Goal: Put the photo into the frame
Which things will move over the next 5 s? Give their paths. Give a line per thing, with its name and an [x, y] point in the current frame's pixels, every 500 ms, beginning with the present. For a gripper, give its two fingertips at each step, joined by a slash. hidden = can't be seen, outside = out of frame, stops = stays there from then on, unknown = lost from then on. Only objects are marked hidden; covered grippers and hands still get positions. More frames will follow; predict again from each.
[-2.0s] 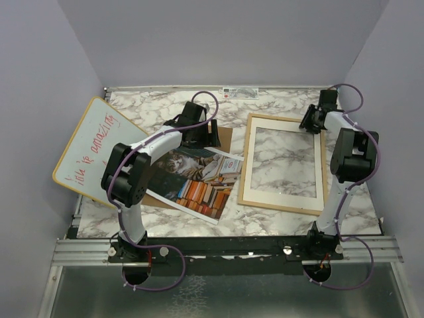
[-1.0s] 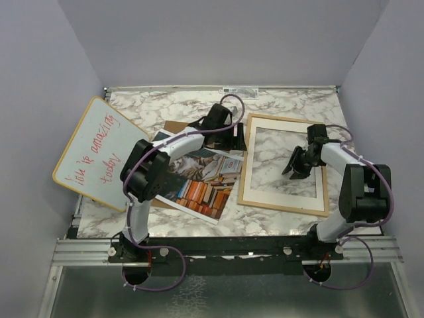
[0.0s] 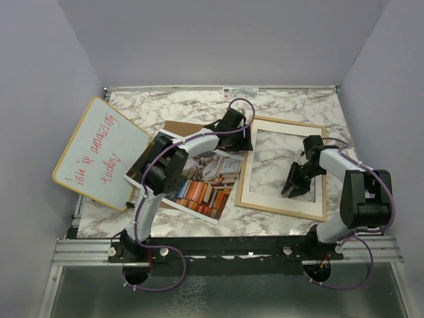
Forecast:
robot's left gripper: [239, 149]/[252, 149] [241, 151]/[248, 150] [241, 153]/[246, 153] [241, 154]/[246, 155] [241, 154]/[246, 155] [241, 155]/[246, 155] [241, 142]/[249, 143] [194, 159]/[200, 158] [156, 179]/[177, 172] [137, 191]/[155, 175] [145, 184]/[155, 173]
robot's right gripper: [283, 192]/[289, 196] [297, 139]/[306, 144] [298, 121]/[306, 126] [298, 119]/[306, 124] [297, 123]/[306, 129] [298, 123]/[308, 130] [285, 112]/[295, 120] [225, 138]/[236, 139] [211, 150]/[223, 150] [211, 156]/[223, 156] [211, 155]/[222, 156]

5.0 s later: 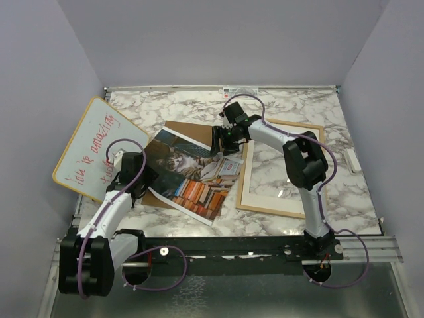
cat and books photo: [188, 174] [188, 171] [180, 149] [178, 135] [177, 125] [176, 128] [177, 131] [177, 132] stops
wooden picture frame: [284, 166] [284, 166] [284, 166] [284, 166] [284, 166] [277, 163] [270, 161] [268, 159] stops
robot's left gripper: [146, 182]/[155, 172] [158, 170]/[161, 167] [155, 134]/[155, 134] [162, 112]/[162, 112] [165, 102]/[165, 102] [165, 106]/[165, 106] [164, 107]/[164, 107] [162, 107]/[162, 107] [159, 109]/[159, 109] [159, 113]/[159, 113] [159, 115]/[159, 115]
robot's right gripper: [211, 155]/[222, 156] [211, 155]/[222, 156] [232, 137]/[247, 142] [245, 145]/[254, 148] [241, 145]/[247, 147] [237, 145]/[241, 146] [226, 140]/[230, 141] [227, 127]/[243, 130] [201, 137]/[219, 128] [179, 151]/[196, 137] [165, 148]/[177, 140]

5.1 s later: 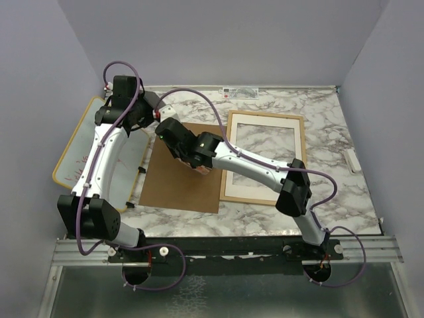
cat and books photo: [178, 134] [188, 127] [217, 126] [247, 143] [261, 155] [263, 155] stops
robot's left gripper: [158, 115]/[158, 115] [149, 111]/[165, 96] [152, 103]/[170, 87] [158, 112]/[176, 99] [167, 121]/[186, 110] [190, 136]/[209, 128] [205, 142]/[223, 136] [211, 145]/[228, 139] [202, 142]/[221, 138] [163, 147]/[182, 141] [147, 152]/[168, 147]
robot's right gripper: [174, 145]/[177, 143] [188, 136]/[188, 136] [234, 112]/[234, 112] [267, 141]/[267, 141] [288, 156]/[288, 156] [294, 157]/[294, 157] [288, 160]/[288, 160] [286, 155]/[299, 165] [291, 150]/[303, 158] [210, 156]/[220, 159] [206, 164]/[218, 167]

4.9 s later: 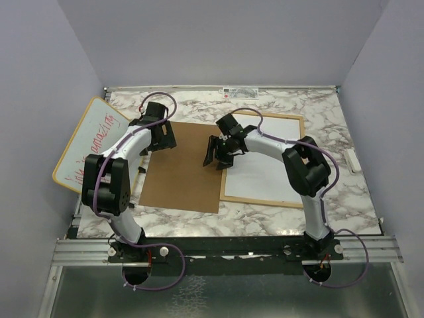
cat and books photo: [265, 157] [267, 157] [269, 156] [272, 156] [276, 156] [276, 156] [281, 156] [286, 155] stops
wooden picture frame: [265, 157] [267, 157] [269, 156] [272, 156] [276, 156] [276, 156] [281, 156] [286, 155] stops
brown backing board: [186, 165] [186, 165] [187, 165] [187, 165] [197, 166] [199, 166] [199, 166] [199, 166] [198, 166] [202, 165] [203, 165]
robot's left gripper: [148, 153]/[169, 147] [148, 153]/[169, 148] [151, 151]/[171, 145] [155, 149]/[171, 143] [163, 151]/[178, 143] [161, 155]/[179, 147] [156, 173]/[176, 165] [155, 182]/[172, 175] [157, 182]/[170, 176] [165, 182]/[176, 176] [160, 188]/[176, 180]
robot's right gripper: [204, 165]/[216, 168] [210, 161]/[223, 165] [214, 159]/[229, 164] [210, 158]/[223, 164] [201, 140]/[212, 146] [211, 152]/[224, 158] [227, 166]/[242, 172] [224, 168]/[238, 176] [221, 168]/[232, 176] [216, 154]/[226, 163] [231, 174]/[244, 182]

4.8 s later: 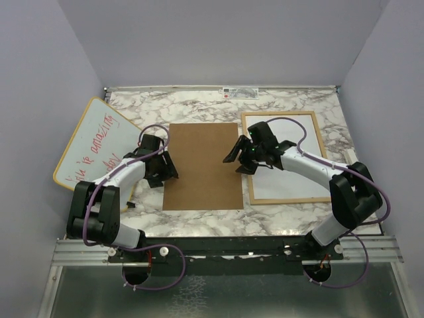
brown backing board: [203, 165] [203, 165] [205, 165] [205, 164] [209, 163] [214, 164] [215, 164] [215, 164] [215, 164] [212, 159] [210, 156]
robot's left gripper: [163, 184]/[177, 176] [160, 190]/[175, 181] [166, 190]/[175, 184] [167, 188]/[174, 183] [173, 191]/[181, 186] [187, 196]/[194, 191] stops
robot's right gripper: [224, 161]/[236, 170] [234, 185]/[247, 193] [231, 186]/[243, 195] [232, 183]/[243, 192] [238, 176]/[250, 184] [251, 166]/[263, 174] [249, 162]/[261, 167] [244, 161]/[256, 165] [244, 160]/[256, 164] [244, 160]/[254, 162] [242, 148]/[247, 149]

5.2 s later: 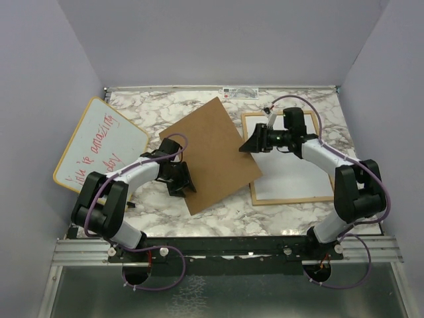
cat and books photo: [286, 155] [286, 155] [286, 155] [286, 155] [286, 155] [286, 155] [286, 155] [284, 155] [257, 158] [230, 156] [220, 158]
wooden picture frame: [286, 155] [286, 155] [286, 155] [286, 155] [286, 155] [286, 155] [286, 155] [284, 155] [257, 158] [230, 156] [220, 158]
brown backing board: [208, 155] [209, 154] [211, 145] [221, 109] [251, 78] [293, 62] [289, 81] [287, 82] [274, 93] [253, 107] [240, 109]
robot's left gripper: [185, 195]/[195, 190] [186, 195]/[195, 191] [173, 172]/[190, 166] [188, 164]/[205, 161] [203, 176]/[220, 175] [232, 178]/[248, 175] [246, 169]/[257, 167] [247, 168]/[250, 167] [223, 172]/[226, 171] [191, 175]/[194, 174] [180, 175]/[183, 175]
robot's right gripper: [239, 150]/[244, 151] [235, 166]/[237, 167] [235, 159]/[235, 159] [234, 129]/[234, 129] [254, 100]/[254, 100] [288, 102]/[288, 102] [286, 111]/[286, 111] [285, 112]/[285, 112] [276, 119]/[276, 119] [264, 132]/[264, 132] [257, 136]/[257, 136]

